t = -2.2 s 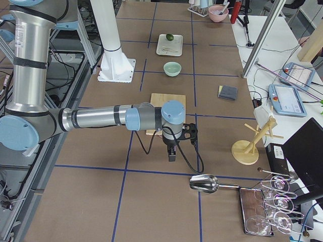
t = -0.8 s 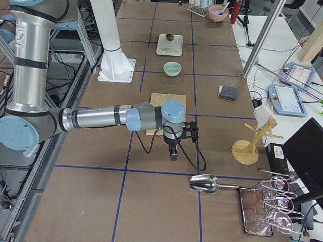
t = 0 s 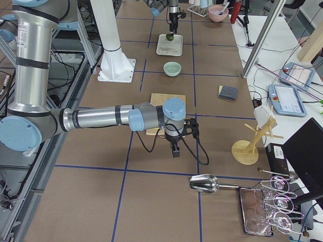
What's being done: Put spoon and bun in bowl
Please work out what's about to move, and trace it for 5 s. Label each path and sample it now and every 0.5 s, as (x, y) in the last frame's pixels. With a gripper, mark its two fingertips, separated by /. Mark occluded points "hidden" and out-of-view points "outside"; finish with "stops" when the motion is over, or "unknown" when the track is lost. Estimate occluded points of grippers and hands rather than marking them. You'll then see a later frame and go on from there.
white spoon: (170, 49) (170, 49) (170, 49) (170, 49) (170, 49) (172, 53) (174, 56) (175, 61) (176, 65) (177, 69) (177, 69)
robot's left gripper: (176, 34)/(172, 36) (176, 42)/(173, 46) (175, 45)/(173, 50) (174, 48)/(172, 51) (173, 50)/(173, 50) (175, 51)/(175, 51) (179, 57)/(179, 58) (178, 63)/(178, 64) (178, 64)/(178, 65) (185, 56)/(184, 60) (191, 39)/(189, 43)
robot's right gripper: (172, 138)/(175, 154) (171, 139)/(174, 155) (171, 138)/(174, 155) (171, 139)/(174, 155) (171, 138)/(174, 155) (172, 138)/(175, 154) (172, 137)/(175, 154) (172, 137)/(175, 153) (172, 133)/(175, 149) (175, 122)/(177, 137) (176, 107)/(176, 121)

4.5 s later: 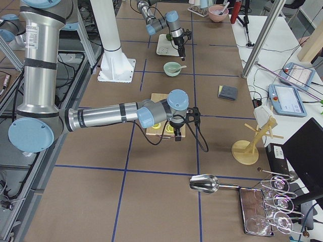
white bun: hidden hidden hidden (173, 107) (173, 107) (174, 106) (175, 103) (174, 93) (174, 82) (173, 70) hidden
robot's left gripper: (184, 57)/(183, 60) (191, 39)/(188, 43) (195, 25)/(191, 29) (194, 23)/(191, 27) (194, 22)/(190, 26) (194, 22)/(190, 26) (194, 21)/(190, 26) (194, 19)/(190, 24) stops
robot's right gripper: (175, 122)/(177, 137) (176, 107)/(176, 121) (171, 100)/(170, 112) (171, 100)/(170, 111) (172, 102)/(171, 112) (173, 104)/(173, 112) (174, 105)/(174, 109) (179, 80)/(178, 83) (177, 63)/(175, 67) (175, 62)/(173, 66) (176, 65)/(172, 73)

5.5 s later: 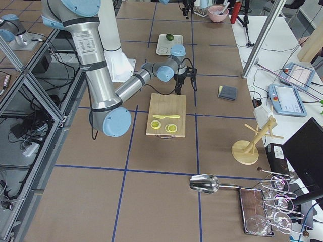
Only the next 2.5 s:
robot's left gripper: (192, 14)/(187, 19) (190, 4)/(185, 8) outside/(182, 3) (182, 0)/(179, 4) stops
robot's right gripper: (182, 85)/(179, 95) (186, 111)/(186, 124) (180, 133)/(183, 148) (175, 138)/(178, 154) (174, 135)/(177, 151) (175, 138)/(177, 155)

